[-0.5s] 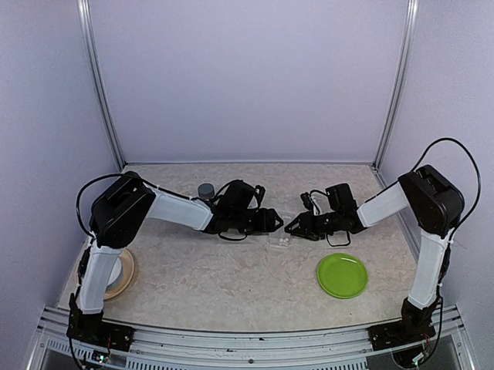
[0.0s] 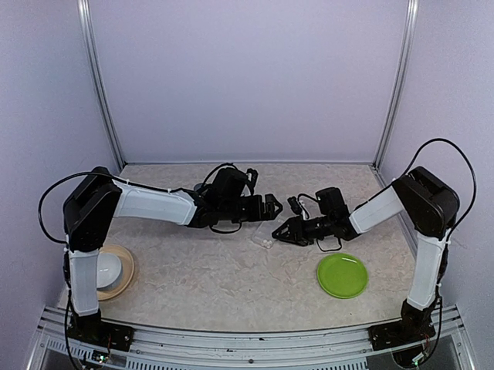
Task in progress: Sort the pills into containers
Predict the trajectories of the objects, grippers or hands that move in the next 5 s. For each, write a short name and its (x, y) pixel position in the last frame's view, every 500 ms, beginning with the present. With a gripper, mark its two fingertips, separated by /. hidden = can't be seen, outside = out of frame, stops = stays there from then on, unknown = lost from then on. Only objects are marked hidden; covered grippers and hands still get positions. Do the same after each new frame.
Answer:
robot's left gripper: (256, 212)/(281, 209) (253, 228)/(279, 225) (257, 244)/(283, 240) (256, 243)/(282, 239) (247, 236)/(273, 231) (240, 229)/(266, 224) (243, 222)/(269, 218) (221, 198)/(252, 197) (166, 183)/(200, 181) (120, 194)/(148, 188) (115, 190)/(140, 183)
robot's right gripper: (273, 235)/(280, 239) (289, 214)/(298, 219) (287, 206)/(296, 210) (278, 216)/(287, 219) (275, 223)/(284, 225) (271, 232)/(280, 233) (275, 231)/(286, 232) (284, 222)/(301, 221) (331, 192)/(354, 185) (352, 199)/(380, 195) (369, 193)/(395, 196)

